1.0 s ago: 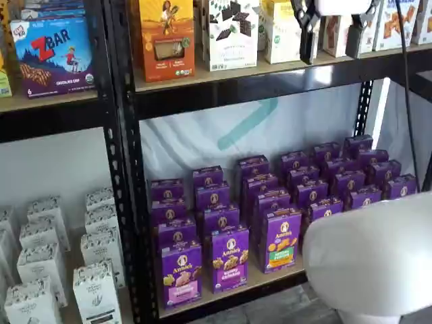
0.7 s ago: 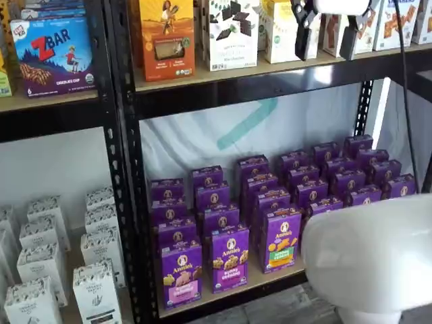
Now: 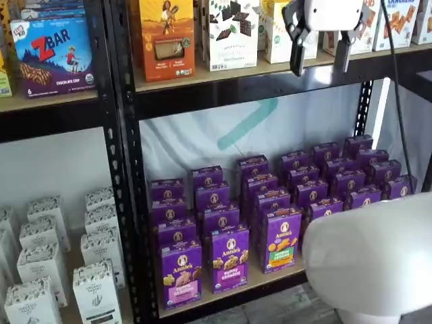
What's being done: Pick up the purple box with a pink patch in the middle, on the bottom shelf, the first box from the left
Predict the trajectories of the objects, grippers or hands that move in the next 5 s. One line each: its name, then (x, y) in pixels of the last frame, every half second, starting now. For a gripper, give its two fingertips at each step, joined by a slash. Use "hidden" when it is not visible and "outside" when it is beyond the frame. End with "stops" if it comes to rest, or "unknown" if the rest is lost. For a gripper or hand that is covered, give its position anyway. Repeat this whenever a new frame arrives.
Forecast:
white gripper with black fingers: (297, 75)/(341, 72) (281, 99)/(323, 95) (269, 129)/(310, 125) (264, 163)/(302, 159) (264, 194)/(301, 190) (260, 217)/(295, 212) (255, 237)/(288, 232) (245, 249)/(279, 244) (236, 256)/(270, 250) (226, 252)/(259, 247) (217, 248)/(248, 243)

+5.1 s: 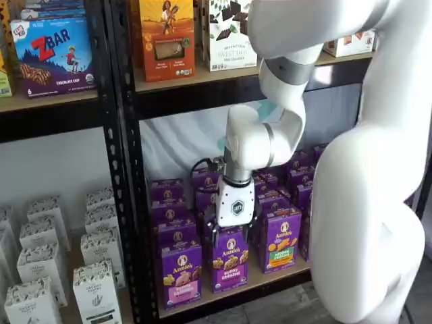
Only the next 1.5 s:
white gripper with black fingers: (215, 247)/(246, 242) (205, 246)/(235, 241) (195, 245)/(225, 239) (188, 244)/(217, 238)

